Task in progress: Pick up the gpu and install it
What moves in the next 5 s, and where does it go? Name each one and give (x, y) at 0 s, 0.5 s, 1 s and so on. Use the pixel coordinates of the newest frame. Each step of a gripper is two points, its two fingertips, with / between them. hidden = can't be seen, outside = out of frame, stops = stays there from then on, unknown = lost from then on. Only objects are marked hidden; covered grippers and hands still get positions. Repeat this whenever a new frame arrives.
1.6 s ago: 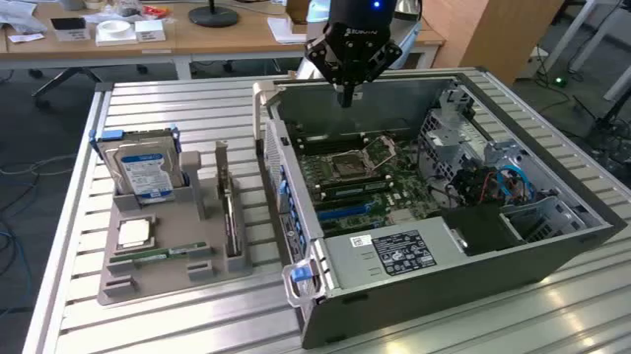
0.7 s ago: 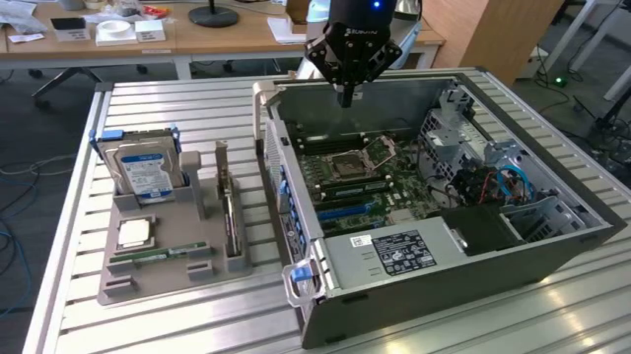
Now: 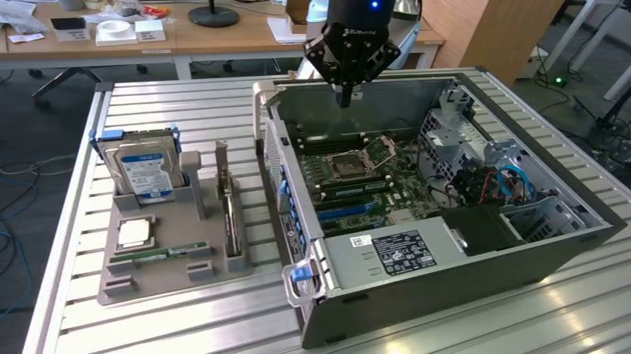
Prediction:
gripper: (341, 106)/(341, 106) (336, 106)/(336, 106) (330, 107)/(329, 107) (322, 108)/(322, 108) (315, 108)/(315, 108) (308, 109)/(308, 109) (302, 110)/(301, 110) (295, 110)/(294, 110) (288, 111)/(288, 111) (281, 111)/(281, 111) (274, 112)/(274, 112)

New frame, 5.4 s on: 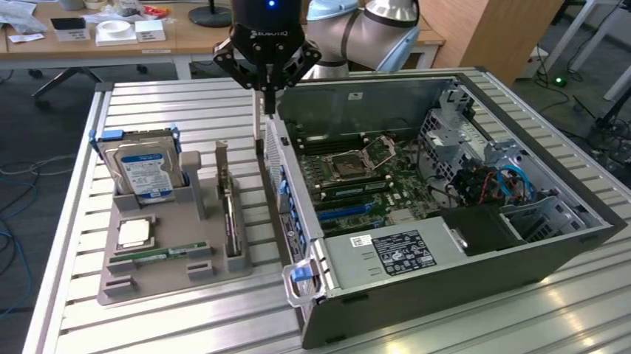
gripper: (269, 113)/(268, 113) (262, 113)/(261, 113) (256, 114)/(255, 114) (246, 115)/(245, 115) (234, 116)/(233, 116) (232, 116)/(232, 116) (232, 116)/(232, 116) (230, 116)/(229, 116) stops

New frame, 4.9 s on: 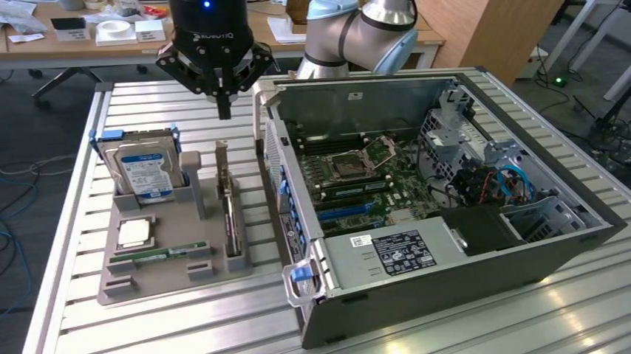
gripper: (226, 118)/(226, 118) (225, 121)/(224, 121) (224, 124)/(224, 124) (221, 126)/(221, 126) (219, 127)/(219, 127) (219, 127)/(219, 127) (220, 131)/(219, 131) (220, 135)/(220, 135) (221, 140)/(221, 140) (221, 142)/(221, 142) (211, 147)/(211, 147)

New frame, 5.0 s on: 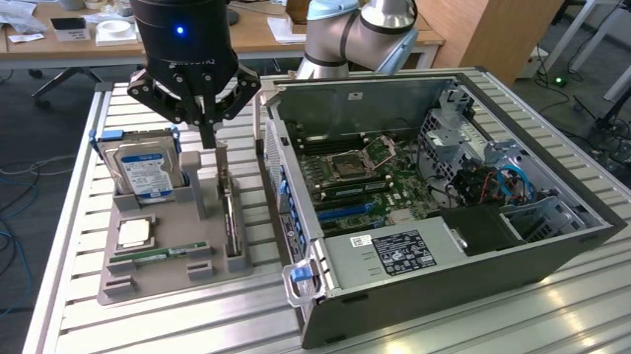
gripper: (211, 147)/(211, 147) (211, 147)/(211, 147) (212, 147)/(212, 147) (213, 146)/(212, 147) (213, 146)/(212, 147) (213, 146)/(212, 147) (222, 146)/(203, 147) (226, 145)/(199, 147) (226, 148)/(199, 150) (227, 151)/(200, 153) (227, 153)/(200, 155)

